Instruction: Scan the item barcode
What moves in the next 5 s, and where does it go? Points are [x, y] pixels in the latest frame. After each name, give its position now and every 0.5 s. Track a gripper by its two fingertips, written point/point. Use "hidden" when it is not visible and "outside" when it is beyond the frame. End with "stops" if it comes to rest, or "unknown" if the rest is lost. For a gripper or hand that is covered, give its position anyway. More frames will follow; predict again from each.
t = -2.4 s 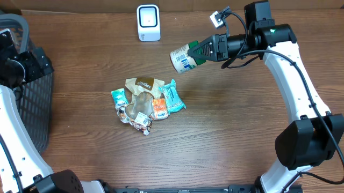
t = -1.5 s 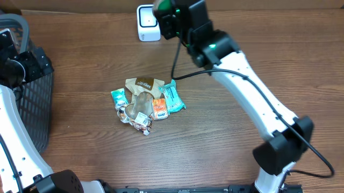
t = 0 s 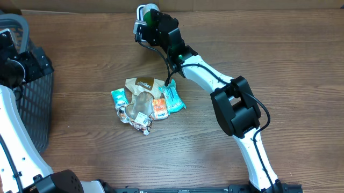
jar with green lid: [151, 14] hidden hidden [193, 40] [215, 72] [244, 88] [247, 89] hidden hidden hidden [248, 57]
robot's right gripper: [149, 26]/[152, 13] [148, 22]/[151, 10] [153, 16]/[163, 2] [188, 44]/[202, 37] [209, 67]/[225, 65] [240, 82]/[254, 86] [243, 86]/[258, 91] [232, 67]/[253, 72] [222, 65]/[242, 68] [220, 67]/[240, 71] [199, 80]/[217, 83]

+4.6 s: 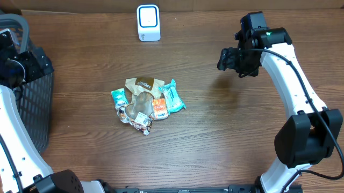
teal wipes packet: [172, 97] [172, 97] [172, 97] [172, 97] [169, 97] [169, 96] [173, 94] [172, 94] [180, 91] [199, 83] [207, 79]
orange tissue pack: [160, 109] [160, 109] [160, 109] [159, 109] [157, 108] [153, 108] stops
robot's right gripper: [218, 68]/[238, 71] [194, 83]/[211, 85] [183, 83]/[199, 85] [177, 89]/[189, 91] [166, 93]/[175, 93] [171, 96]/[171, 96] [174, 83]/[186, 83] [172, 95]/[183, 96] [175, 98]/[175, 98] [197, 86]/[197, 86] [220, 79]/[220, 79]

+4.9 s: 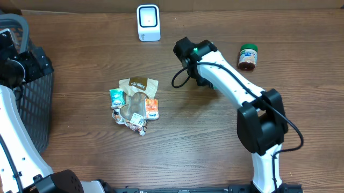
teal wipes packet: [210, 78] [193, 83] [193, 96] [193, 97] [194, 97] [195, 96] [195, 96] [195, 97] [190, 97] stops
robot's right gripper: [220, 77]/[220, 77] [194, 98]/[204, 89] [170, 92]/[184, 85] [189, 86]/[190, 86] [182, 95]/[193, 95] [192, 84]/[199, 83] [201, 100]/[201, 100] [199, 103]/[199, 103] [192, 103]/[206, 104] [181, 96]/[191, 91] [164, 108]/[172, 100]

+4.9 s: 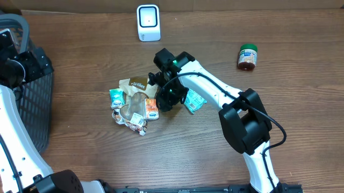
teal wipes packet: [189, 97] [197, 95] [203, 93] [203, 93] [203, 93] [201, 93] [198, 93] [196, 90] [196, 82] [200, 73] [185, 41]
robot's right gripper: [163, 110]/[171, 102] [180, 87]/[190, 84] [201, 82]/[214, 83] [221, 76]/[234, 78] [209, 88]/[221, 91] [200, 92]/[211, 95] [207, 84]/[218, 87] [202, 92]/[208, 96] [202, 95]/[202, 95] [210, 73]/[210, 73] [198, 55]/[198, 55]

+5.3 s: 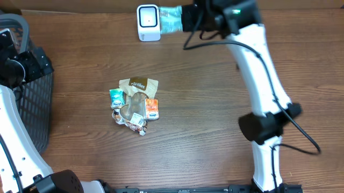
teal wipes packet: [173, 19] hidden hidden hidden hidden hidden hidden [188, 16] [213, 38] [222, 55] [221, 65]
robot's right gripper: [185, 19]/[185, 19] outside [161, 7]/[161, 6] [159, 1]/[160, 1] [157, 10]/[157, 10] [155, 7]/[155, 7] [158, 12]/[158, 12] [205, 17]/[205, 17] [236, 40]/[236, 40] [229, 53]/[229, 53] [227, 63]/[227, 63]

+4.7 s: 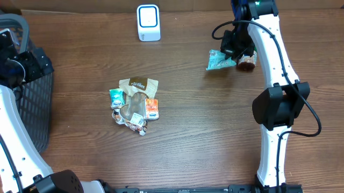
teal wipes packet: [221, 61] [220, 68] [237, 76] [240, 78] [242, 79] stops
orange tissue pack: [152, 109] [152, 109] [152, 109] [152, 109] [152, 109] [152, 109] [152, 109] [152, 109] [157, 96] [160, 94] [163, 101]
robot's right gripper: [228, 59]/[228, 59] [227, 66]/[227, 66] [246, 76]/[246, 76] [230, 68]/[242, 72] [196, 64]/[213, 64] [157, 94]/[171, 94] [142, 106]/[154, 102] [148, 109]/[155, 106] [151, 102]/[151, 102] [167, 88]/[167, 88] [164, 97]/[164, 97]

